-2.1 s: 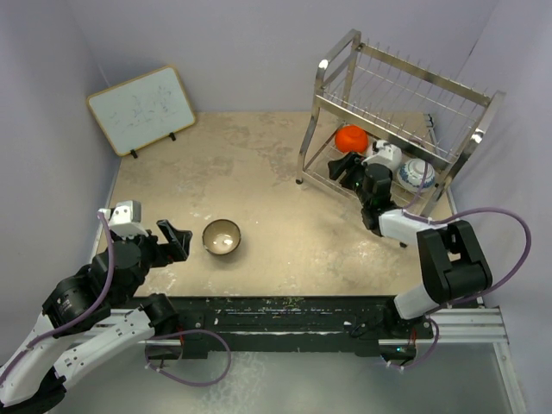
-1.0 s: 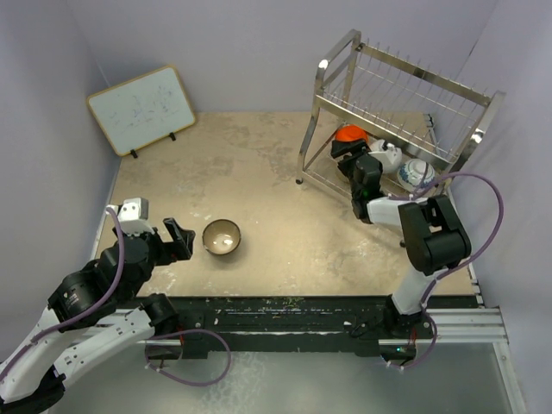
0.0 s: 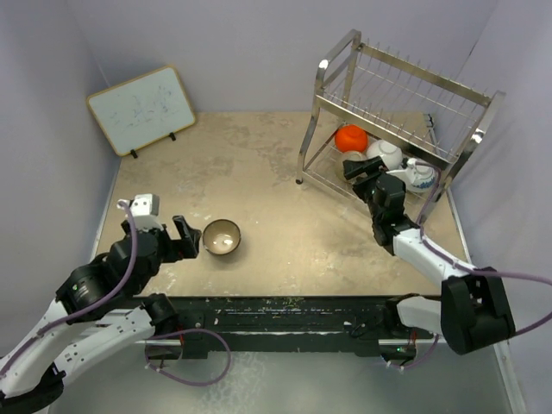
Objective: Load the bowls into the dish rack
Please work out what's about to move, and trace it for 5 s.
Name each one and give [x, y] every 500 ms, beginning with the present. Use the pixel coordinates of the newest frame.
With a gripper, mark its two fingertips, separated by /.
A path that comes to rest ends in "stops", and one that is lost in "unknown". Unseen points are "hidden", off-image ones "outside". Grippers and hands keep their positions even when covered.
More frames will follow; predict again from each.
beige speckled bowl: [351, 166] [351, 166] [351, 166] [354, 166] hidden hidden hidden [360, 176] [368, 189] [372, 196] [373, 198]
robot's left gripper: [166, 232]/[199, 231] [225, 210]/[256, 217] [276, 189]/[303, 202] [326, 166]/[350, 181] [342, 160]/[364, 177] [341, 155]/[362, 172] [342, 154]/[363, 171] [351, 163]/[367, 182] [359, 175]/[372, 195] [368, 181]/[381, 202] [361, 183]/[376, 204]
robot's right gripper: [346, 162]/[358, 176] [343, 177]/[359, 187] [357, 163]/[377, 169] [389, 151]/[411, 154] [386, 165]/[408, 166] [383, 170]/[405, 170] [383, 171]/[407, 170] [384, 173]/[409, 173] stops

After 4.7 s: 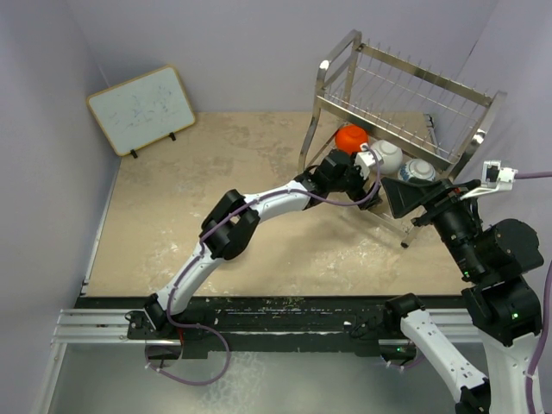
robot's left gripper: [368, 181]/[381, 201] [354, 178]/[370, 198] [340, 175]/[360, 193] [341, 166]/[363, 181] [347, 167]/[369, 182] [337, 173]/[359, 188] [293, 182]/[321, 194] [181, 191]/[217, 190] [149, 200]/[187, 197] [103, 210]/[139, 203] [95, 216]/[131, 210]
robot's right gripper: [385, 174]/[410, 175] [384, 175]/[409, 175] [384, 175]/[410, 175] [383, 175]/[408, 176] [385, 176]/[410, 177] [385, 177]/[411, 178] [382, 179]/[410, 178] [351, 186]/[373, 184] [283, 209]/[304, 201] [217, 248]/[237, 231] [201, 262]/[217, 241]

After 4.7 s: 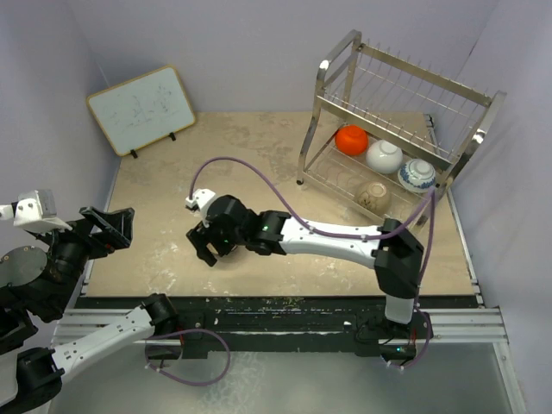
dark patterned bowl with cream interior: [222, 237] hidden hidden hidden [257, 210] [278, 224] [299, 200] [313, 181] [321, 166] [328, 152] [329, 150]
robot's left gripper: [94, 215]/[130, 208] [95, 216]/[131, 210] [94, 217]/[130, 211] [93, 219]/[129, 213] [94, 219]/[130, 213] [104, 211]/[141, 206] [110, 206]/[147, 202] stops
robot's right gripper: [200, 254]/[217, 234] [204, 266]/[218, 247] [208, 258]/[216, 247] [214, 247]/[215, 246] [240, 218]/[241, 218] [268, 223]/[269, 223] [296, 191]/[296, 191] [319, 170]/[319, 171] [334, 144]/[334, 145] [334, 139]/[334, 140] [333, 139]/[332, 140]

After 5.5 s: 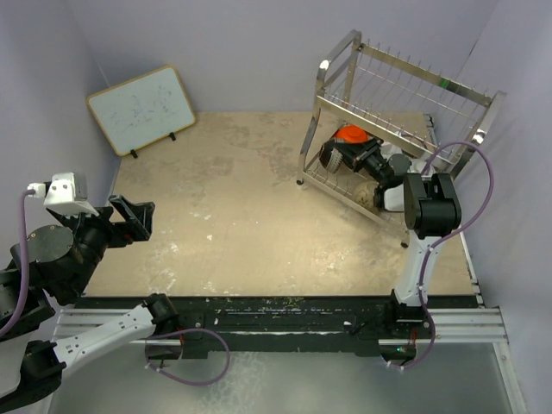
dark patterned bowl with cream interior: [332, 155] [343, 159] [348, 163] [351, 166] stops
robot's left gripper: [113, 205]/[152, 203] [114, 205]/[152, 203] [116, 205]/[155, 203] [119, 205]/[157, 203] [122, 205]/[160, 204] [129, 205]/[167, 204] [132, 204]/[169, 204] [135, 205]/[173, 205] [144, 206]/[181, 207] [165, 213]/[201, 215] [174, 214]/[209, 216]
robot's right gripper: [335, 145]/[334, 147] [351, 149]/[350, 155] [355, 147]/[356, 158] [358, 146]/[366, 162] [364, 155]/[377, 173] [358, 145]/[374, 158] [331, 152]/[340, 160] [300, 182]/[309, 187] [274, 225]/[289, 221] [292, 231]/[316, 224] [298, 234]/[323, 226]

